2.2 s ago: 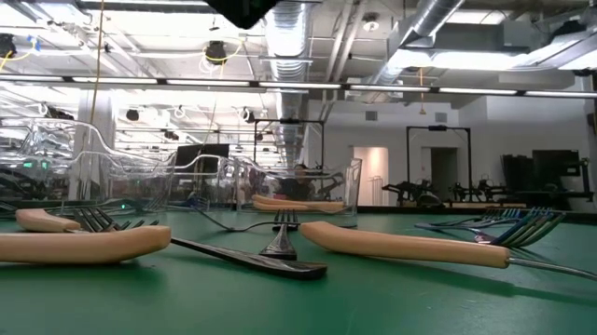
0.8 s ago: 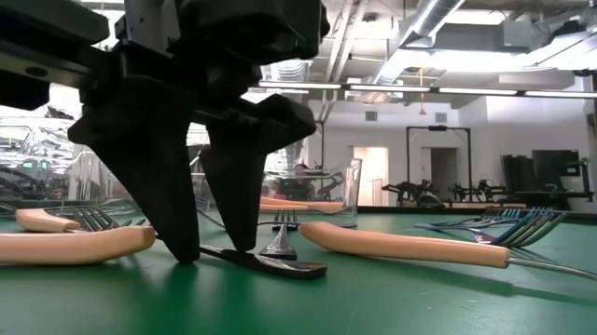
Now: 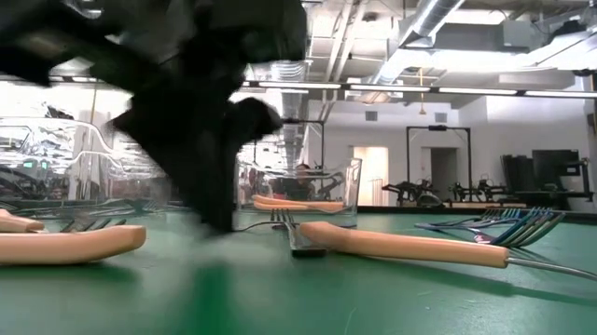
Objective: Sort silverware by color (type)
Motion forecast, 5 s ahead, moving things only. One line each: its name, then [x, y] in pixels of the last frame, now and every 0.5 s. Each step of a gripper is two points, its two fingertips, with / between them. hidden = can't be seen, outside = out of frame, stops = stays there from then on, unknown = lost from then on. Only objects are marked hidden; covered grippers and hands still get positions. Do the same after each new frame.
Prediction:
black metal fork: [173, 212] hidden hidden hidden hidden hidden hidden [262, 43] [178, 50] [128, 67] [131, 90]
robot's left gripper: [233, 228]/[233, 228] outside outside outside outside outside outside outside outside outside outside
robot's right gripper: outside outside outside outside outside outside outside [244, 37]/[244, 38] [149, 25]/[150, 27] [110, 71]/[111, 71] [111, 109]/[112, 108]

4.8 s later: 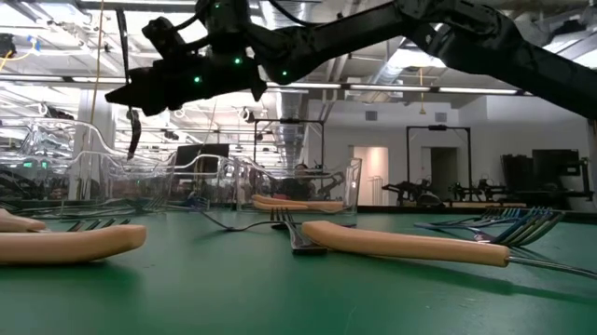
black metal fork: [129, 86] [133, 97] [145, 112] [145, 146] [143, 143] [101, 207] stops
robot's left gripper: outside outside outside outside outside outside outside [203, 9]/outside outside outside outside
robot's right gripper: [108, 96]/[110, 96] [116, 113]/[117, 112] [122, 116]/[125, 114] [120, 113]/[127, 109] [113, 83]/[129, 86] [132, 25]/[148, 35] outside outside outside outside [449, 78]/[452, 96]

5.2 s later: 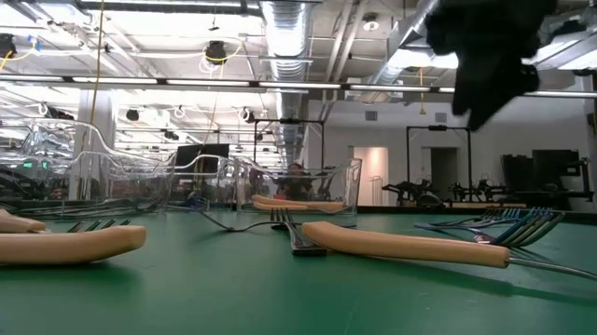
iridescent blue fork: [494, 233] [494, 233] [494, 233] [494, 233] [503, 233] [470, 213] [374, 154] [282, 88] [246, 64] [238, 63] [212, 74]
robot's right gripper: [454, 117]/[469, 132] [452, 175]/[493, 187] [442, 192]/[488, 205] [426, 237]/[474, 243] [455, 242]/[480, 242] [449, 231]/[451, 231] [335, 153]/[337, 154] [266, 85]/[267, 86] [237, 60]/[238, 60] [234, 55]/[235, 56] [205, 47]/[205, 48]

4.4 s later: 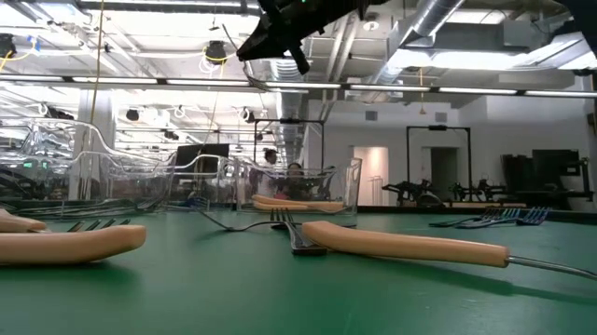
iridescent blue fork: [243, 61] [217, 72] [191, 82] [192, 109] [192, 137] [194, 146] [188, 186] [182, 200] [177, 205] stops
robot's right gripper: [236, 56]/[237, 57] [215, 49]/[216, 50] [189, 76]/[189, 76] [184, 117]/[185, 118] [189, 133]/[190, 133] [190, 138]/[191, 139] [189, 140]/[193, 142] [194, 72]/[204, 81] outside outside outside/[477, 12]

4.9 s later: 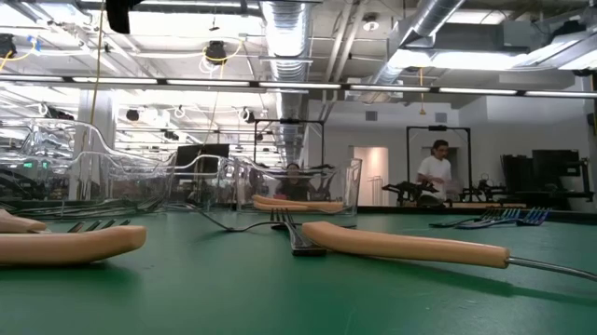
robot's right gripper: outside [452, 73]/[452, 85] [463, 126]/[455, 131] [507, 180]/[490, 179] [508, 209]/[496, 206] [520, 241]/[510, 234] [479, 192]/[471, 191] [478, 214]/[480, 212] [494, 215]/[512, 214] [490, 210]/[518, 211] [508, 232]/[540, 235]

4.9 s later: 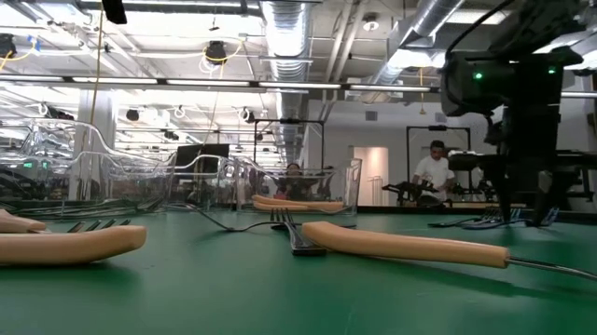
iridescent blue fork: [512, 220] [487, 194] [461, 167] [436, 141] [332, 87] [271, 63] [211, 88] [187, 136] [199, 166] [197, 178] [188, 192]
robot's right gripper: [507, 230]/[540, 233] [519, 230]/[526, 231] [500, 213]/[501, 213] [411, 146]/[412, 146] [325, 83]/[325, 83] [270, 49]/[271, 49] [207, 70]/[207, 71] [181, 123]/[181, 123] [192, 152]/[194, 153] [190, 150]/[200, 152] [244, 26]/[255, 37]

